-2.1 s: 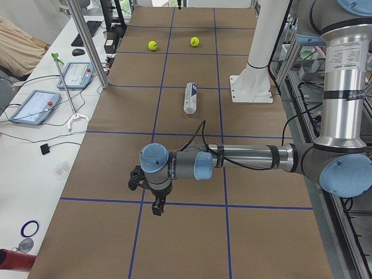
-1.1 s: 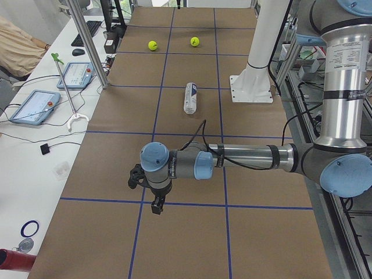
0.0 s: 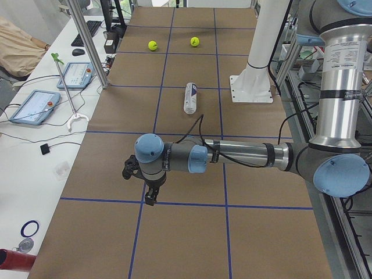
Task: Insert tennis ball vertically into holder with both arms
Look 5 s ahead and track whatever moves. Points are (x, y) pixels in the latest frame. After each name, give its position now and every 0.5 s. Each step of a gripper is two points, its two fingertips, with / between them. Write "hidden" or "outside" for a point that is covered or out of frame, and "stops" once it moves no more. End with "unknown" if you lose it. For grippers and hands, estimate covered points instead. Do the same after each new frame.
robot's left gripper: (154, 201)/(162, 181) (143, 187)/(150, 167) (132, 152)/(144, 137) (138, 113)/(152, 104) (152, 93)/(166, 89) (168, 77)/(181, 75) (178, 72)/(191, 70) (182, 75)/(195, 74) (184, 82)/(197, 82) stops

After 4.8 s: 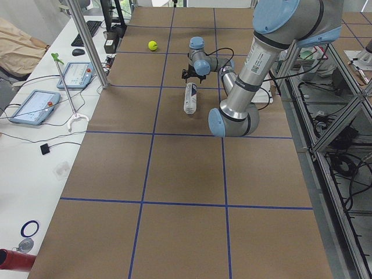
white tennis ball can: (190, 98) (190, 98) (190, 98) (190, 98) (190, 98) (190, 96) (186, 85) (181, 73) (177, 64) (174, 61) (178, 67)
robot's left gripper: (187, 83)/(200, 83) (185, 85)/(198, 86) (184, 88)/(197, 89) (184, 90)/(197, 90) (185, 90)/(196, 91) (185, 88)/(195, 89) (179, 74)/(189, 75) (174, 57)/(185, 57) (171, 48)/(181, 47) (169, 46)/(179, 43) (171, 53)/(181, 50)

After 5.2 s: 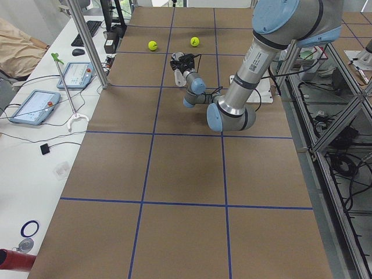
yellow tennis ball: (195, 41) (195, 41) (195, 41) (195, 41) (195, 41) (195, 41) (195, 41) (195, 41) (195, 41) (193, 40) (183, 33)
robot's right gripper: (175, 7)/(173, 1) (175, 7)/(174, 1) (174, 9)/(174, 4) (176, 18)/(177, 13) (184, 29)/(185, 25) (193, 38)/(193, 33) (196, 41)/(196, 35) (196, 43)/(196, 38) (196, 45)/(195, 39) (195, 45)/(195, 41) (186, 37)/(186, 35)

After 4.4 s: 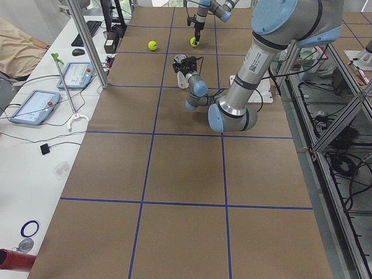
yellow tennis ball: (195, 41) (185, 35) (176, 28) (171, 27) (173, 34) (178, 44) (180, 50) (180, 53) (180, 56) stops
robot's right gripper: (196, 45)/(195, 41) (188, 39)/(188, 37) (177, 28)/(177, 28) (170, 26)/(172, 27) (173, 38)/(176, 38) (178, 49)/(181, 47) (180, 52)/(183, 49) stops

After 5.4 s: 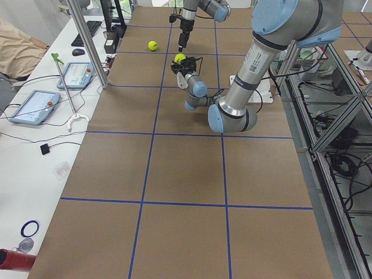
robot's right gripper: (180, 52)/(184, 48) (181, 52)/(184, 48) (181, 51)/(184, 47) (180, 51)/(184, 47) (179, 49)/(182, 45) (176, 45)/(177, 39) (168, 39)/(167, 32) (158, 39)/(156, 33) (154, 39)/(153, 32) (152, 39)/(151, 33) (150, 42)/(149, 36)

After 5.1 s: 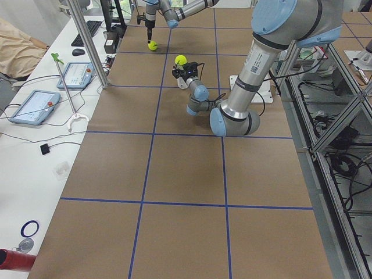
yellow tennis ball: (152, 45) (152, 45) (152, 45) (151, 44) (149, 41) (152, 38) (159, 36) (166, 36) (172, 37) (177, 38) (178, 42)
robot's right gripper: (149, 43)/(149, 37) (150, 45)/(150, 40) (153, 50)/(153, 44) (154, 50)/(154, 45) (151, 46)/(151, 42) (151, 41)/(152, 37) (159, 41)/(161, 38) (170, 42)/(173, 40) (176, 42)/(178, 39) (178, 45)/(180, 41) (179, 49)/(181, 45)

